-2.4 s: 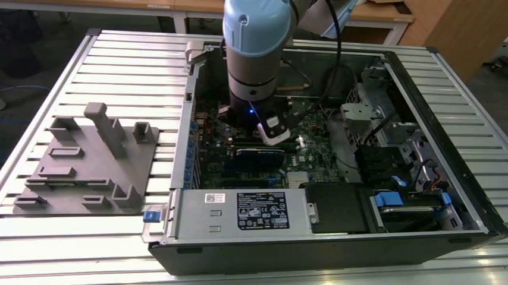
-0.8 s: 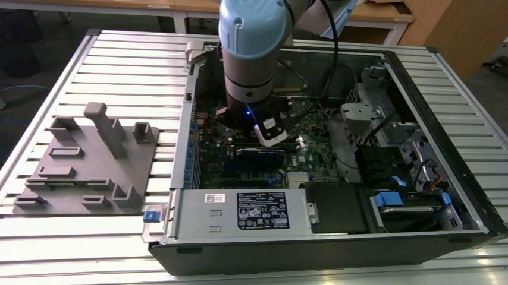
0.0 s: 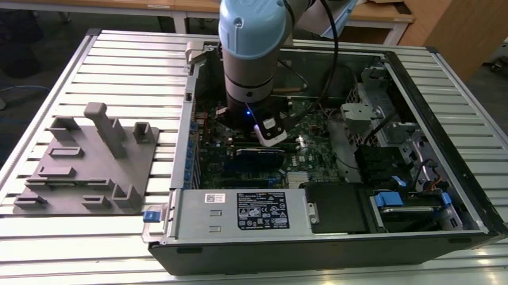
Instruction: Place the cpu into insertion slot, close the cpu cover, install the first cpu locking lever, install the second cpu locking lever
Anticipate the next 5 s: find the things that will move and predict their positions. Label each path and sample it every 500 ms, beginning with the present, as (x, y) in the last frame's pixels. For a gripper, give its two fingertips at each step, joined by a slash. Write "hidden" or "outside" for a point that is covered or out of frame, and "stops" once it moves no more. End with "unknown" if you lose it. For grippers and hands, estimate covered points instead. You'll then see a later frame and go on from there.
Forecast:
gripper: (248, 138)/(248, 138) (248, 137)/(248, 137) (248, 135)/(248, 135) (249, 135)/(249, 135) (249, 134)/(249, 134) (251, 134)/(251, 134) (253, 133)/(253, 133) (253, 131)/(253, 131) (256, 130)/(256, 130) (259, 129)/(259, 129) (261, 128)/(261, 128)

